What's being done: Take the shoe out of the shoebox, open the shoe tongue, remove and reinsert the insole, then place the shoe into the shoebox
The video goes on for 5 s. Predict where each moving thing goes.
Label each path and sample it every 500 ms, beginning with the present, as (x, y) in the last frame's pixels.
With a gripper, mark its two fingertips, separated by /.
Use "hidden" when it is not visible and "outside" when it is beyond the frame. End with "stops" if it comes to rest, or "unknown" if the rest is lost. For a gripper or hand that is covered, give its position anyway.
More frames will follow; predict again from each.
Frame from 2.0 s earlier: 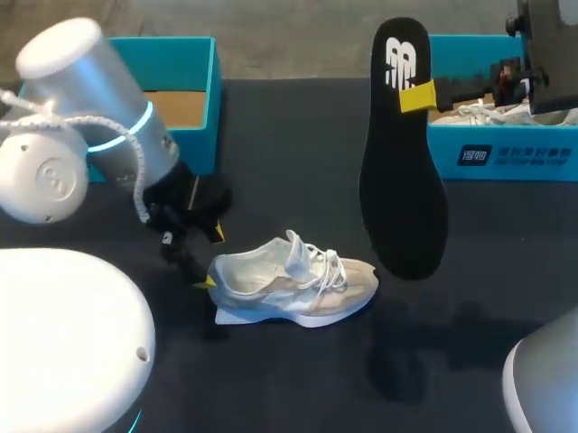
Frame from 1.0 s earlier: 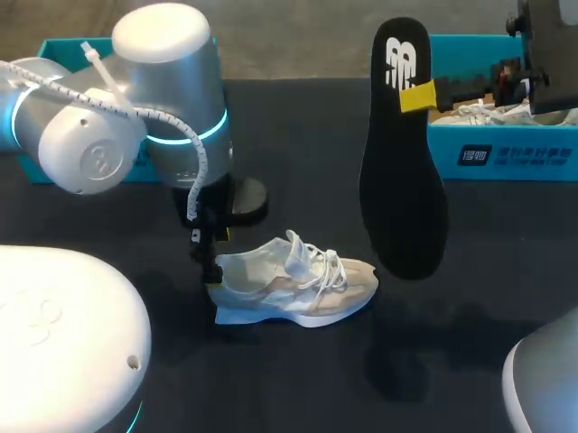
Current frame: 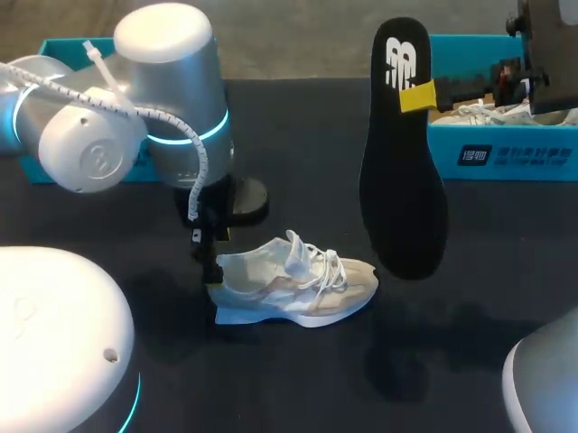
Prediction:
white and beige sneaker: (291, 285) (291, 285) (291, 285) (291, 285) (291, 285) (288, 284) (285, 283) (281, 282) (268, 277) (263, 254) (272, 251)
robot's left gripper: (222, 242)/(218, 284) (222, 243)/(218, 284) (227, 236)/(223, 278) (251, 228)/(247, 268) (269, 231)/(268, 268) (279, 245)/(278, 271) (277, 263)/(277, 265) (269, 259)/(268, 261) (264, 251)/(263, 252) (267, 228)/(265, 228) (279, 226)/(277, 225)

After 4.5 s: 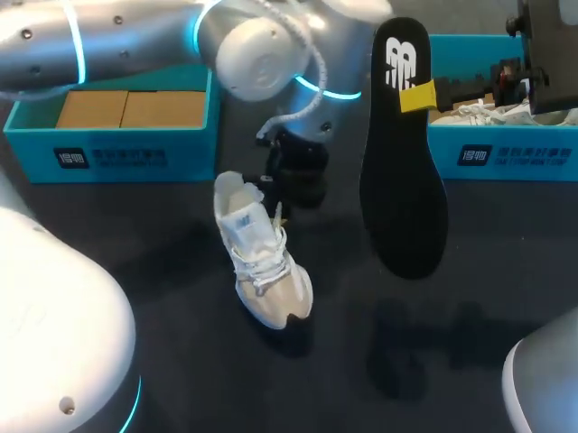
white and beige sneaker: (263, 254) (272, 251) (282, 248) (289, 255) (296, 261) (296, 264) stops
robot's left gripper: (267, 228)/(265, 228) (279, 226)/(277, 225) (290, 226)/(288, 225) (303, 229)/(301, 228) (311, 244)/(309, 243) (309, 235)/(307, 234) (307, 242)/(305, 242) (310, 250)/(309, 249) (312, 250)/(309, 249) (331, 247)/(298, 237) (334, 222)/(292, 215)

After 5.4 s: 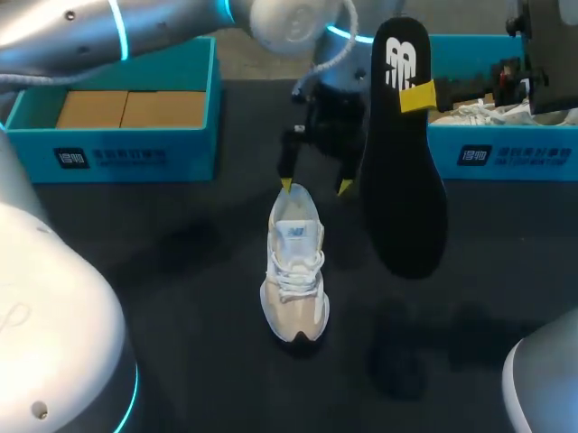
black and blue insole: (403, 155) (403, 155) (403, 155) (407, 140) (411, 126) (407, 106) (406, 92) (404, 80) (386, 78) (363, 78) (342, 79)
robot's left gripper: (333, 191)/(288, 191) (325, 173)/(275, 179) (322, 171)/(273, 183) (324, 158)/(274, 172) (311, 116)/(265, 145) (310, 82)/(275, 124) (306, 80)/(277, 126) (299, 61)/(280, 108) (302, 56)/(292, 103) (312, 61)/(309, 107) (322, 68)/(322, 110)
robot's right gripper: (401, 103)/(401, 103) (401, 103)/(401, 103) (401, 103)/(401, 103) (401, 103)/(401, 103) (414, 79)/(414, 80) (412, 50)/(412, 51) (409, 42)/(409, 43) (414, 27)/(414, 28) (393, 20)/(393, 21) (374, 26)/(374, 27) (343, 33)/(343, 34)

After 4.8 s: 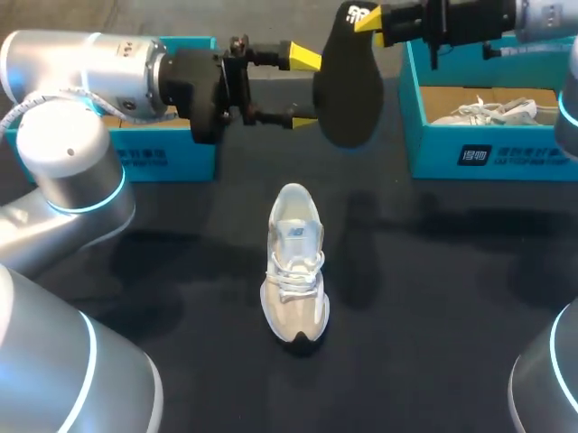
black and blue insole: (350, 78) (331, 80) (322, 80) (317, 77) (312, 76) (305, 76) (303, 76) (302, 78) (298, 79) (291, 78) (288, 80)
robot's left gripper: (319, 66)/(318, 111) (322, 74)/(322, 101) (324, 91)/(324, 94) (322, 86)/(322, 90) (310, 83)/(310, 86) (304, 82)/(304, 85) (301, 81)/(301, 84) (301, 80)/(301, 84) (296, 78)/(296, 82) (288, 72)/(288, 76) (285, 68)/(286, 71)
robot's right gripper: (356, 30)/(356, 32) (332, 39)/(332, 41) (331, 37)/(331, 39) (333, 17)/(338, 54) (367, 24)/(370, 76) (400, 52)/(400, 102) (415, 64)/(413, 115) stops

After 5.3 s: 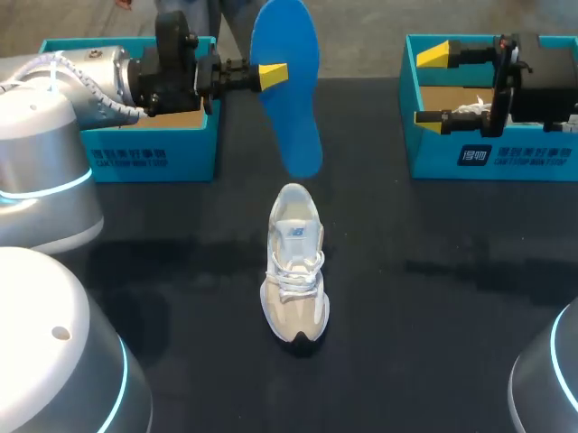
black and blue insole: (288, 83) (290, 100) (289, 106) (289, 111) stops
robot's right gripper: (416, 65)/(414, 115) (416, 65)/(414, 115) (416, 65)/(414, 115) (416, 65)/(414, 115) (384, 54)/(404, 100) (339, 37)/(381, 78) (303, 35)/(362, 63) (267, 43)/(334, 55) (251, 45)/(320, 43) (245, 45)/(314, 39) (246, 45)/(315, 40)

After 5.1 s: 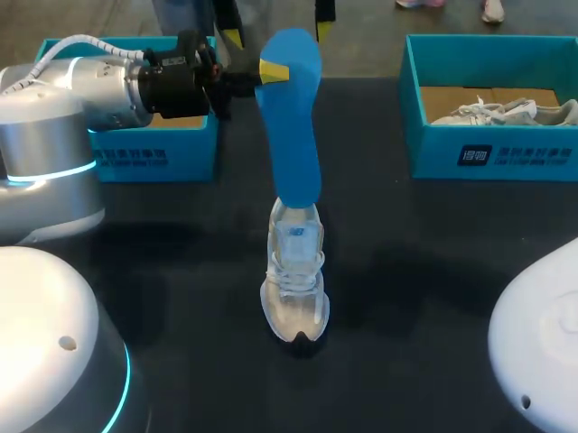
robot's left gripper: (288, 76)/(288, 73) (288, 76)/(288, 73) (288, 76)/(288, 73) (288, 76)/(288, 73) (288, 76)/(288, 73) (288, 76)/(288, 73) (288, 76)/(288, 73) (288, 76)/(288, 74) (288, 76)/(288, 74) (291, 81)/(290, 79) (289, 88)/(288, 88)
robot's right gripper: (246, 46)/(315, 40) (260, 34)/(330, 35) (301, 30)/(369, 41) (342, 34)/(403, 52) (373, 45)/(421, 73) (385, 46)/(408, 85) (400, 66)/(398, 107) (396, 71)/(388, 112) (394, 66)/(389, 109) stops

